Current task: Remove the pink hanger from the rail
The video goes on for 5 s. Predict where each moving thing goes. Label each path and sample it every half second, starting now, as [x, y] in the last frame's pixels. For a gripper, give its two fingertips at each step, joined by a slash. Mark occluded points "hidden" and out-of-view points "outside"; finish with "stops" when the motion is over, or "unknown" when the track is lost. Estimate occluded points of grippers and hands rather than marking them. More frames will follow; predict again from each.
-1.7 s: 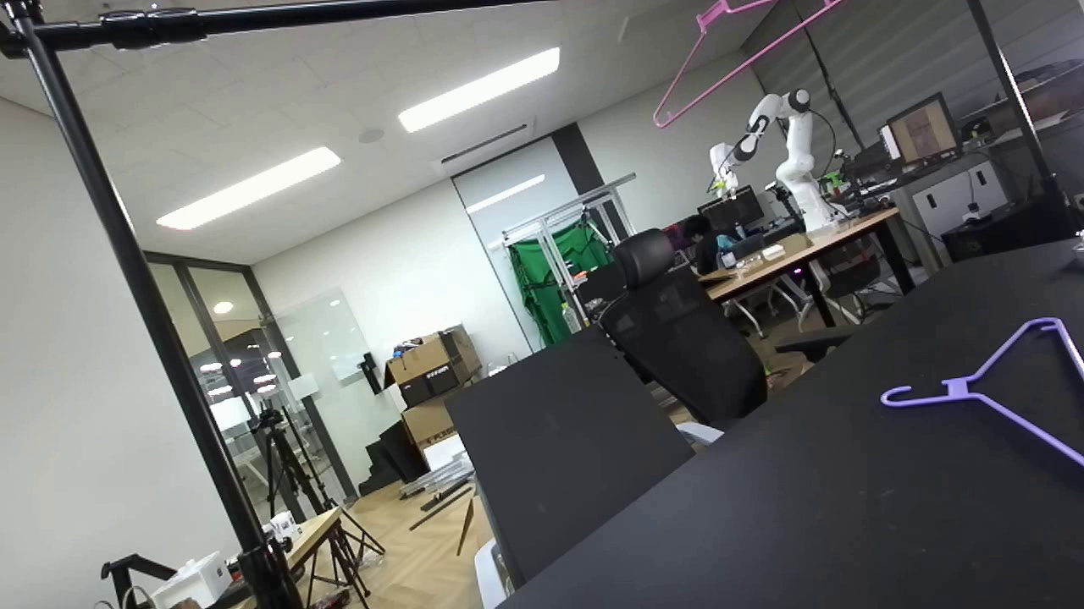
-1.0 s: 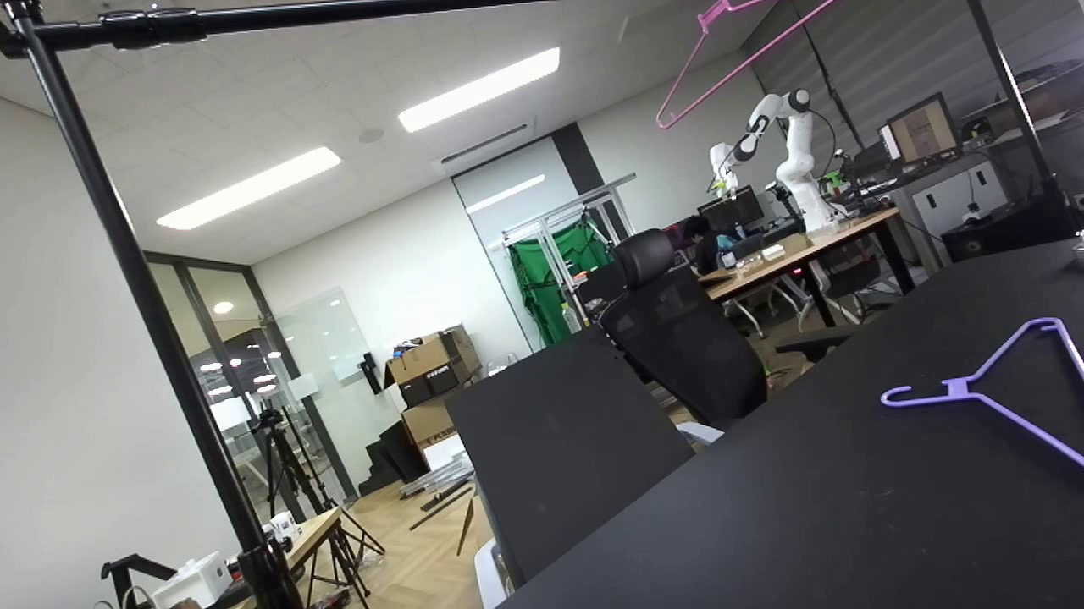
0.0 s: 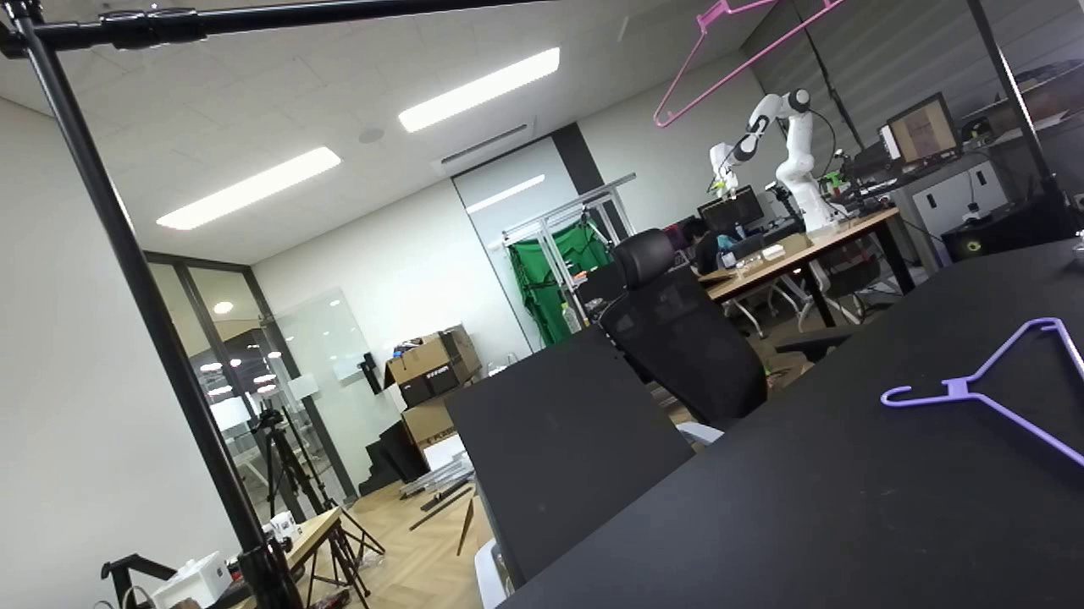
pink hanger: [735, 47] [736, 47] [738, 46] [738, 46] [737, 47] [735, 47] [735, 47] [726, 48] [714, 50] [707, 44] [709, 33]
black robot gripper: outside outside outside outside outside [701, 2]/[750, 7] [691, 32]/[738, 20] [687, 42]/[722, 30] [685, 43]/[705, 38] [684, 38]/[692, 38] [686, 25]/[695, 24]

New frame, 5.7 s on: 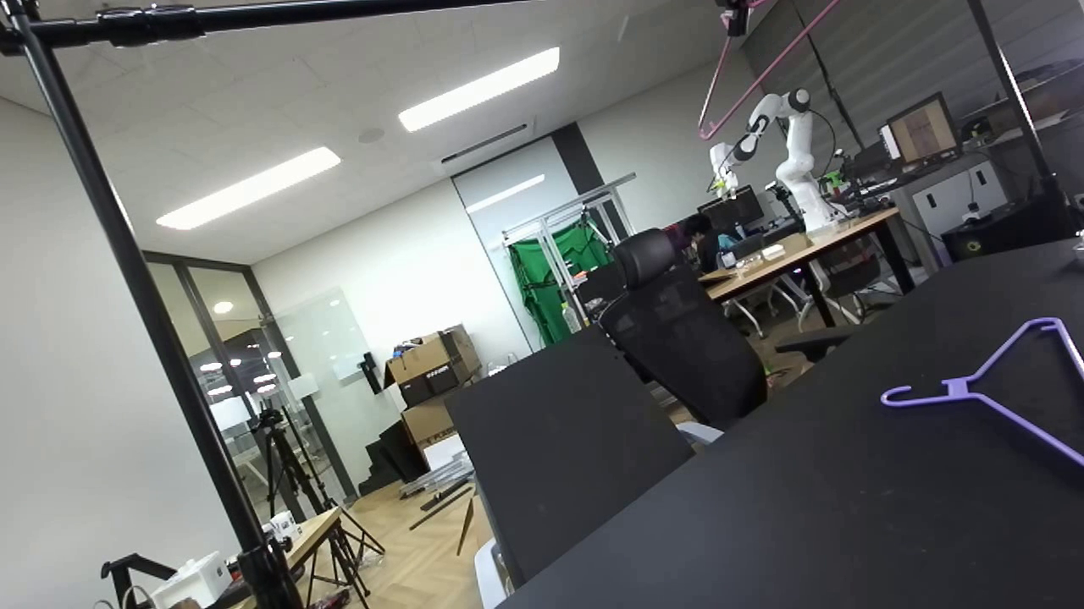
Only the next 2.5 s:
pink hanger: [757, 46] [899, 71] [1053, 133] hidden hidden hidden
black robot gripper: [732, 36]/[742, 36] [846, 75]/[856, 74] outside outside outside outside

